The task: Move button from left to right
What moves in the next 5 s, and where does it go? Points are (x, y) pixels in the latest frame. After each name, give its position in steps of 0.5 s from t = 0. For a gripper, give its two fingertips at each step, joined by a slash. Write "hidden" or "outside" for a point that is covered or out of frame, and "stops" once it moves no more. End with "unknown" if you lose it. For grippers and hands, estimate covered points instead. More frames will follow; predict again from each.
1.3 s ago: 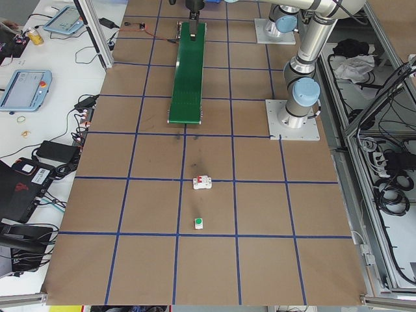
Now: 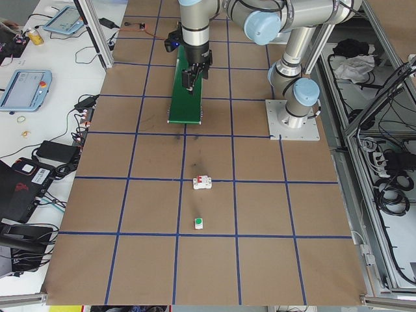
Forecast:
white push button with green cap: (198, 224) (198, 224) (198, 224) (198, 224) (198, 224) (198, 224) (197, 216) (192, 194) (188, 173) (183, 134) (179, 101)
robot gripper: (190, 94)/(192, 90) (191, 138)/(192, 133) (192, 182)/(193, 176) (194, 215)/(194, 208) (198, 223)/(198, 215) (199, 224)/(198, 218) (197, 215)/(196, 211) (190, 194)/(192, 190) (184, 173)/(188, 169) (179, 134)/(183, 130) (176, 100)/(179, 96)

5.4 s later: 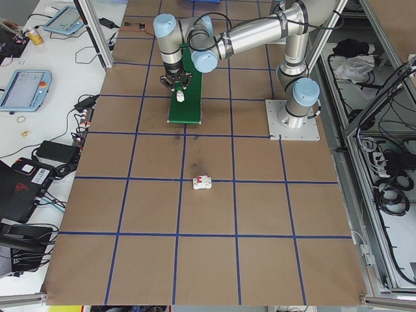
white push button with green cap: (180, 96) (181, 97) (181, 99) (182, 97) (183, 88) (184, 78) (184, 70) (185, 61) (186, 53) (187, 45) hidden
robot gripper: (179, 93)/(179, 90) (180, 95)/(180, 91) (180, 98)/(180, 93) (180, 94)/(180, 89) (178, 77)/(179, 73) (176, 60)/(178, 58) (178, 50)/(181, 47) (183, 43)/(185, 40) (188, 37)/(188, 34) stops

